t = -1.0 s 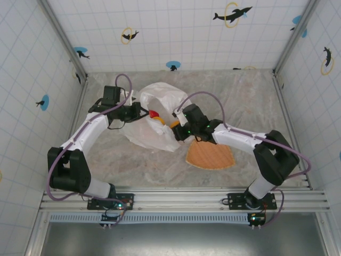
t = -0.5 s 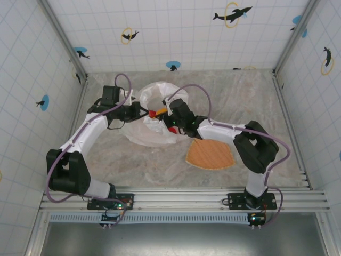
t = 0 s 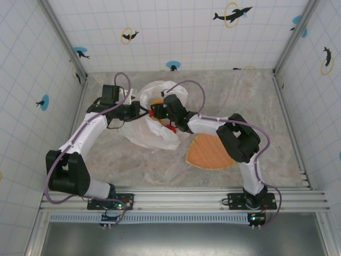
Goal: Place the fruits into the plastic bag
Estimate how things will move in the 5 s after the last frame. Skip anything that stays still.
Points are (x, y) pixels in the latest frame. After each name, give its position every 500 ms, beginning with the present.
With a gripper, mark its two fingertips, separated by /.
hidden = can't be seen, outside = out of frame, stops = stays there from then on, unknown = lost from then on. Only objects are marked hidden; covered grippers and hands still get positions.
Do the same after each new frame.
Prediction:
white plastic bag: (157, 115) (158, 115) (158, 115) (159, 115) (159, 115) (159, 115) (159, 115) (160, 115) (161, 111) (163, 106) (165, 101)
orange fruit: (157, 106) (158, 108) (159, 108) (160, 107) (160, 107) (160, 107) (160, 107) (160, 107) (165, 106) (171, 103) (177, 101)
round red fruit: (170, 130) (170, 130) (170, 130) (169, 130) (169, 130) (169, 130) (169, 130) (170, 129) (173, 130) (177, 130) (180, 131)
robot's left gripper: (148, 112)/(148, 112) (148, 112)/(148, 112) (148, 112)/(148, 112) (148, 112)/(148, 112) (147, 112)/(147, 112) (147, 112)/(148, 112) (148, 112)/(148, 112) (148, 112)/(148, 112) (148, 101)/(148, 101) (142, 92)/(142, 92) (140, 93)/(140, 93)
robot's right gripper: (152, 106)/(163, 105) (151, 107)/(165, 105) (155, 112)/(167, 107) (170, 119)/(179, 114) (187, 127)/(193, 121) (194, 128)/(205, 126) (186, 131)/(193, 130) (190, 129)/(190, 129) (189, 105)/(189, 105) (189, 90)/(189, 90) (185, 93)/(185, 93)

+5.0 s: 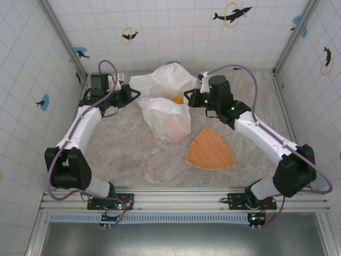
white plastic bag: (165, 101) (160, 95) (165, 102) (168, 104) stops
round red fruit: (180, 131) (168, 128) (179, 131) stops
robot's left gripper: (140, 94)/(140, 94) (140, 87)/(140, 87) (139, 97)/(139, 97) (133, 93)/(138, 90) (119, 93)/(130, 90) (103, 117)/(119, 108) (95, 129)/(112, 120) (94, 132)/(112, 126) (96, 134)/(114, 128) (100, 135)/(118, 131) (101, 135)/(118, 131)
robot's right gripper: (185, 94)/(185, 94) (181, 81)/(181, 81) (186, 92)/(186, 92) (186, 92)/(192, 92) (205, 82)/(216, 82) (233, 94)/(255, 96) (240, 125)/(260, 129) (241, 134)/(259, 138) (237, 131)/(256, 134) stops

